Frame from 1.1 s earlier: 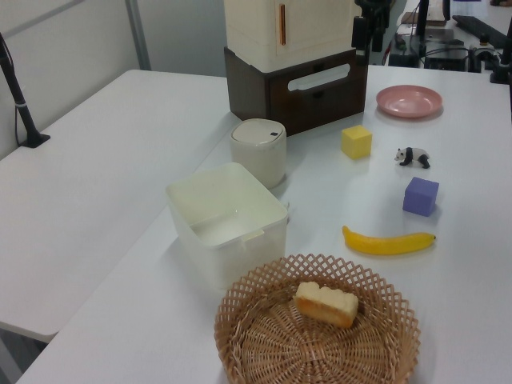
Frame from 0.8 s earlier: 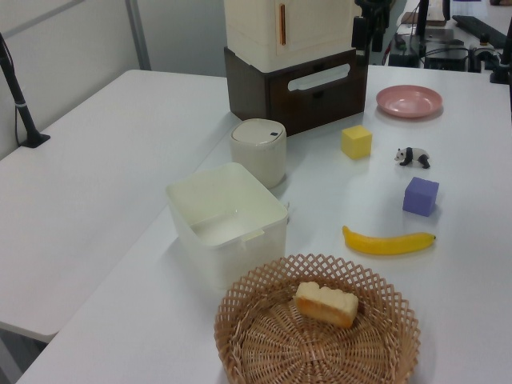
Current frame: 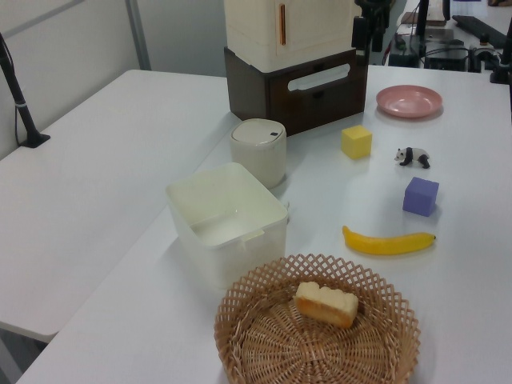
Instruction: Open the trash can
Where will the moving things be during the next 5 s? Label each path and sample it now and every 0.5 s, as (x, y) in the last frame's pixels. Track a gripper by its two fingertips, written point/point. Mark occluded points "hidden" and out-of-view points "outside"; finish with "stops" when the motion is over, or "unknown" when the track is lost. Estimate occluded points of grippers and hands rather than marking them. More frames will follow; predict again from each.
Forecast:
gripper: (377, 53)/(362, 66) (377, 54)/(362, 68) (377, 54)/(363, 67) (371, 67)/(368, 71) (356, 74)/(356, 74) (304, 57)/(304, 57) (275, 81)/(275, 81) (274, 118)/(274, 118) (273, 137)/(273, 137) (271, 130)/(271, 130) (327, 83)/(326, 84)

